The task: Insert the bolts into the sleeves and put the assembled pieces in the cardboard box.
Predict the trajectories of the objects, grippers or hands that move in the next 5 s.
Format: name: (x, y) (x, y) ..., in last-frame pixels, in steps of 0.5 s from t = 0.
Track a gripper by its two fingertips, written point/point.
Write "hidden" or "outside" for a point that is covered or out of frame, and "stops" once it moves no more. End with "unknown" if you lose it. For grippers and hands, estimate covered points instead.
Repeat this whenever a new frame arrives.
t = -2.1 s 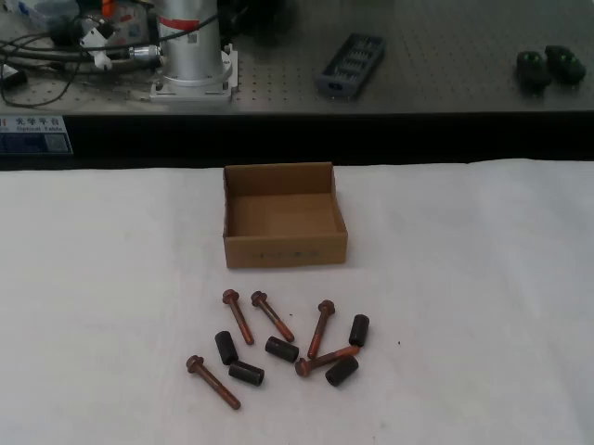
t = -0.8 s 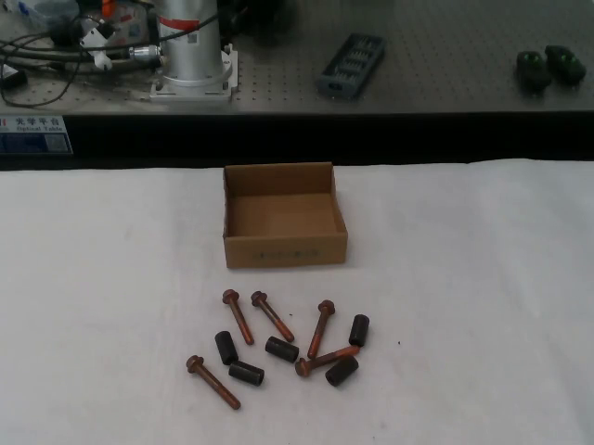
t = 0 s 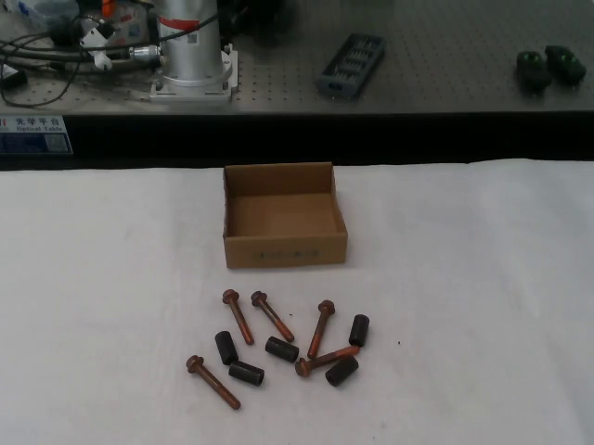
copper-colored bolt: (213, 381) (213, 381) (213, 381) (213, 381) (213, 381) (213, 381) (213, 381) (213, 381) (238, 341) (269, 292) (367, 266)
robot's left gripper: outside (11, 430)/(13, 430) outside outside outside outside outside outside outside outside/(1, 309) (92, 233)/(116, 230)
robot's right gripper: outside outside (580, 318)/(583, 317) (431, 273)/(434, 273) (300, 257)/(303, 256) (223, 319)/(226, 316) (193, 367)/(207, 352) (202, 387)/(219, 367) (209, 379)/(212, 375) (194, 288)/(199, 284) (352, 266)/(356, 262)

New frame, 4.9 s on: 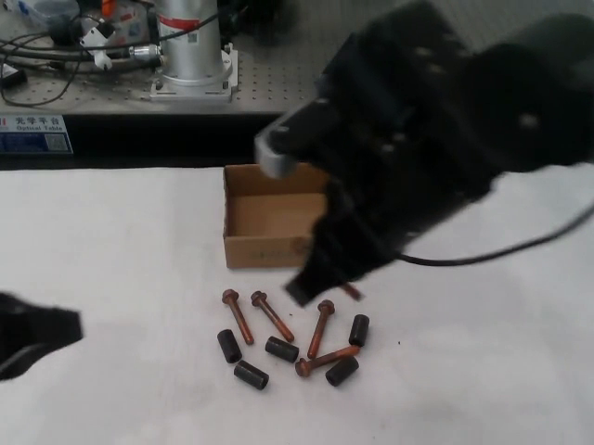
copper-colored bolt: (326, 268) (533, 260) (591, 227) (591, 230) (591, 233) (591, 234) (591, 234) hidden hidden hidden hidden
black cylindrical sleeve: (229, 346) (229, 346) (229, 346) (229, 346) (229, 346) (229, 346) (228, 347) hidden hidden hidden (341, 252)
robot's left gripper: (71, 243)/(81, 242) (206, 239)/(232, 231) (239, 233)/(268, 227) (254, 220)/(282, 214) (240, 279)/(266, 273) (247, 297)/(272, 289) (243, 317)/(268, 308) (246, 314)/(260, 308) (263, 272)/(279, 269) (351, 119)/(366, 123) (350, 199)/(364, 214)
robot's right gripper: (311, 261)/(315, 257) (516, 258)/(522, 255) outside outside outside outside outside outside outside outside (592, 48)/(592, 46)

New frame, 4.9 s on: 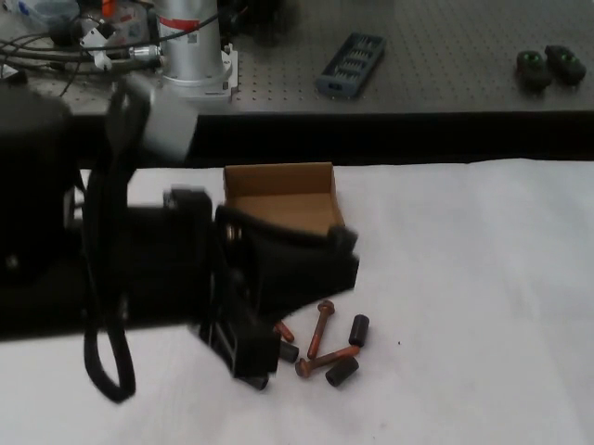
copper-colored bolt: hidden (515, 121) (442, 161) (408, 149) (395, 154) (386, 165) (366, 168) (331, 160) (296, 152) (282, 143) (274, 141)
black cylindrical sleeve: (339, 247) (350, 273) (365, 253) (371, 242) (376, 228) (375, 205) (374, 190) hidden hidden hidden hidden
robot's left gripper: (353, 173)/(367, 187) (358, 209)/(370, 229) (375, 199)/(385, 223) (381, 176)/(391, 202) (382, 168)/(392, 194) (383, 141)/(394, 167) (381, 119)/(393, 146) (290, 42)/(310, 49) (276, 82)/(294, 84) (300, 76)/(316, 76) (293, 77)/(306, 76)
robot's right gripper: outside (521, 98)/(520, 94) (436, 148)/(434, 143) (409, 117)/(408, 113) (401, 127)/(400, 123) (401, 126)/(400, 122) (398, 152)/(390, 129) (443, 143)/(444, 141) (468, 216)/(468, 215) (556, 289)/(560, 289) (571, 291)/(575, 290)

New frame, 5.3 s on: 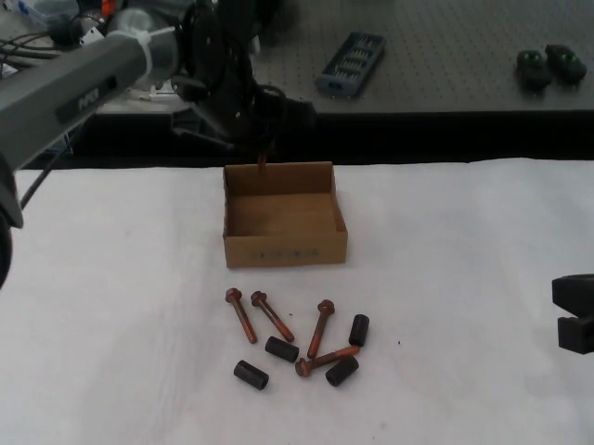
copper-colored bolt: (265, 145) (258, 182) (252, 212) (254, 215) (271, 216) (288, 217) (288, 217) (288, 217) (288, 217) hidden hidden
robot's left gripper: (281, 98)/(293, 97) (272, 149)/(285, 148) (268, 165)/(280, 164) (265, 168)/(281, 167) (280, 162)/(295, 160) (236, 129)/(253, 128) (198, 152)/(217, 151) (133, 246)/(155, 242) (68, 328)/(93, 322) (12, 370)/(39, 364) (2, 377)/(30, 371)
robot's right gripper: (571, 293)/(575, 292) (572, 293)/(575, 292) (572, 293)/(575, 292) (572, 293)/(575, 292) (568, 294)/(571, 293) (557, 272)/(560, 272) (455, 248)/(458, 247) (383, 240)/(393, 237) (275, 258)/(291, 250) (240, 289)/(256, 280) (228, 314)/(243, 303)

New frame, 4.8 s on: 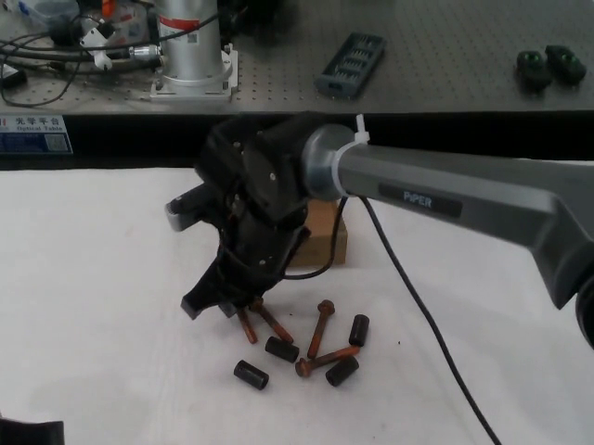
copper-colored bolt: (241, 314) (245, 313) (265, 297) (351, 227) (436, 156) hidden hidden hidden hidden hidden hidden
robot's left gripper: (3, 373)/(31, 367) outside/(27, 385) outside/(27, 385) (56, 361)/(80, 352) (175, 320)/(196, 311) (275, 278)/(296, 271) (301, 260)/(322, 253) (273, 291)/(307, 279) (280, 320)/(305, 311) (275, 340)/(300, 331) (278, 340)/(302, 331)
robot's right gripper: (228, 307)/(243, 297) (234, 313)/(249, 302) (242, 310)/(247, 307) (245, 176)/(251, 173) (409, 107)/(415, 105) outside outside outside outside outside outside

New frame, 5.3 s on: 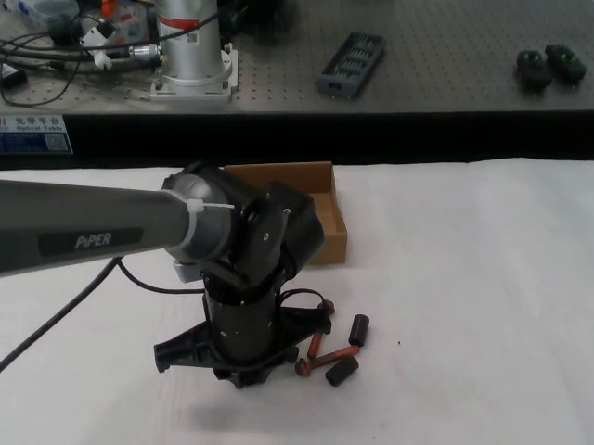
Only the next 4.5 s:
copper-colored bolt: hidden hidden hidden hidden hidden hidden hidden (453, 5) (407, 48) (390, 70)
black cylindrical sleeve: (249, 373) hidden hidden hidden hidden hidden (295, 123) (327, 147) (364, 174) (376, 183)
robot's left gripper: (280, 336)/(295, 331) (270, 285)/(286, 282) (231, 211)/(247, 205) (225, 190)/(241, 182) (219, 34)/(239, 31) outside (306, 41)/(323, 51) (315, 47)/(331, 57) (392, 104)/(405, 119) (400, 113)/(412, 129)
robot's right gripper: outside outside outside outside outside outside outside outside outside (393, 45)/(395, 41)

